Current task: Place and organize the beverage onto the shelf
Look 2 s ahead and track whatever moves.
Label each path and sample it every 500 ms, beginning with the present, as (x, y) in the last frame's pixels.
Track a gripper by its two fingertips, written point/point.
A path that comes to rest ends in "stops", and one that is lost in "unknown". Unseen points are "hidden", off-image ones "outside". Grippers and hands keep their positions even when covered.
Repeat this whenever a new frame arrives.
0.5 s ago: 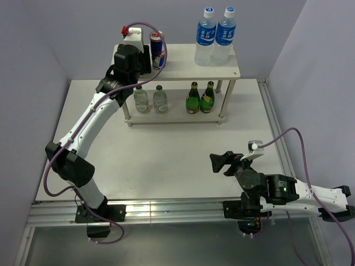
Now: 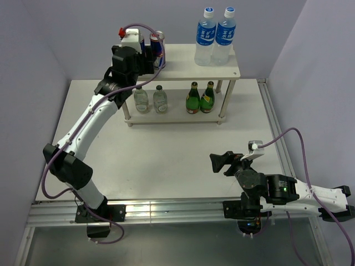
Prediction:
robot's left gripper: (130, 60)/(150, 60) (123, 89)/(145, 88) (87, 113)/(110, 113) (103, 121)/(125, 122) (102, 120)/(124, 121)
robot's right gripper: (211, 154)/(228, 154) (211, 154)/(228, 154) (212, 154)/(229, 153) (242, 137)/(254, 137) (260, 134)/(272, 133)

